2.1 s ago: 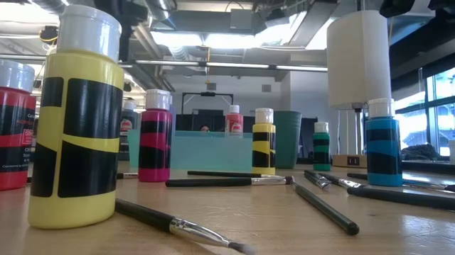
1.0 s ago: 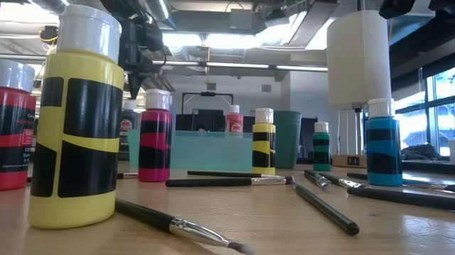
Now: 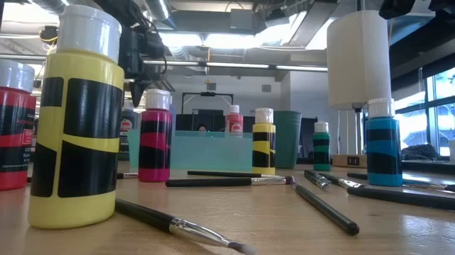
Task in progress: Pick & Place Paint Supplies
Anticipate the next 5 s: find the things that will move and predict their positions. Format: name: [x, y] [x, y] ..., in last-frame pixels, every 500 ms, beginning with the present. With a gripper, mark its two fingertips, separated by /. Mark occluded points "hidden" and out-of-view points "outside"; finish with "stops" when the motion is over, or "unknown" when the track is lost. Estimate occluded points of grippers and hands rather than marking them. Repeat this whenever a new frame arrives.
black paint bottle: [128, 131] [128, 131] [128, 131] [128, 131] [127, 120] [137, 93] [146, 54] [162, 25] [165, 39] [158, 61] [159, 80]
robot's left gripper: [121, 107]/[134, 108] [122, 110]/[134, 111] [124, 110]/[132, 110] [126, 110]/[131, 110] [125, 100]/[130, 100] [132, 71]/[136, 69] [135, 34]/[138, 32] outside [154, 19]/[153, 15] [161, 37]/[160, 33] [159, 57]/[159, 54]

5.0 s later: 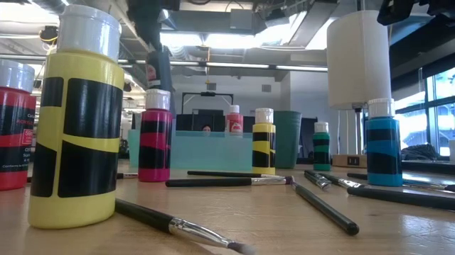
black paint bottle: [159, 80] [159, 108] hidden hidden hidden hidden hidden hidden hidden hidden hidden
robot's left gripper: [159, 57]/[159, 54] [158, 83]/[158, 80] [157, 92]/[156, 90] [156, 94]/[155, 92] [157, 95]/[154, 94] [156, 96]/[154, 94] [157, 95]/[155, 93] [159, 95]/[156, 93] [159, 92]/[157, 90] [135, 81]/[133, 77] [97, 64]/[99, 58]

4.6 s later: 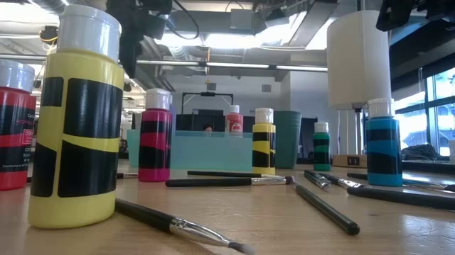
robot's left gripper: [130, 78]/[128, 74] [95, 60]/[96, 53] [73, 47]/[75, 39] [46, 33]/[48, 24] [64, 38]/[68, 32] [118, 34]/[118, 31] [129, 7]/[126, 1] [144, 11]/[140, 3] [152, 9]/outside [154, 4]/outside [153, 5]/outside
robot's right gripper: outside outside outside outside outside outside/[357, 12] [369, 2]/[351, 25] [375, 2]/[358, 29] outside/[365, 14] outside/[370, 26] [382, 15]/[365, 53]

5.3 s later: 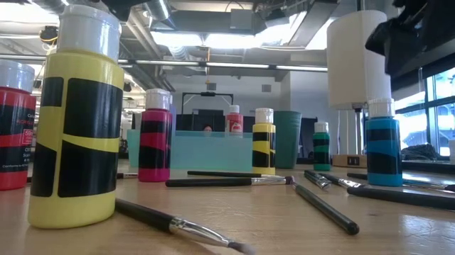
blue paint bottle: [383, 144] [383, 144] [383, 144] [383, 144] [383, 144] [383, 144] [383, 144] [382, 144] [372, 119] [357, 79] [342, 38]
robot's right gripper: [424, 47]/[389, 76] [415, 66]/[381, 88] [396, 88]/[372, 98] [395, 97]/[372, 105] [390, 94]/[367, 103] [390, 103]/[366, 111] [389, 115]/[365, 120] [385, 118]/[364, 121] [380, 138]/[367, 138] [374, 121]/[363, 124] [338, 21]/[332, 35]

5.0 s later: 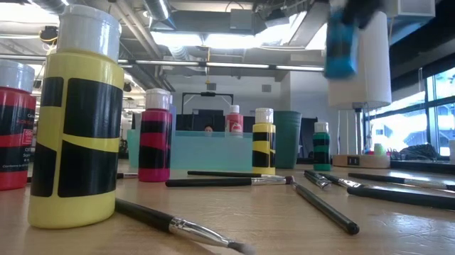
blue paint bottle: [342, 38] [280, 27] [237, 57] [239, 80] [240, 103] [243, 125] [250, 140] [249, 141] [244, 142] stops
robot's right gripper: [338, 21]/[332, 35] [278, 17]/[279, 29] [234, 51]/[238, 61] [229, 84]/[233, 90] [231, 97]/[236, 102] [240, 117]/[245, 120] [246, 128]/[252, 130] [246, 127]/[252, 130] [241, 138]/[245, 138] [240, 137]/[244, 139] [238, 129]/[243, 131]

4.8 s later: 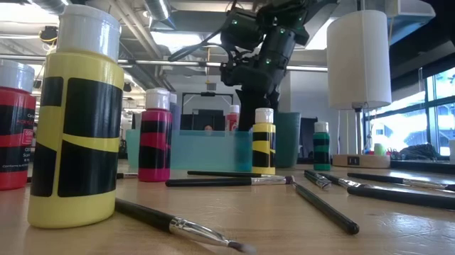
robot's left gripper: outside outside outside [121, 0]/outside [120, 5]/outside [119, 2]/outside [119, 2]/outside [119, 2]/outside [120, 6]/[117, 1] stops
robot's right gripper: [239, 136]/[244, 138] [236, 119]/[242, 121] [234, 83]/[242, 86] [307, 42]/[305, 62] [361, 31]/[351, 50] [376, 20]/[363, 43] [387, 16]/[369, 41] [396, 9]/[389, 36] outside/[440, 15] outside outside

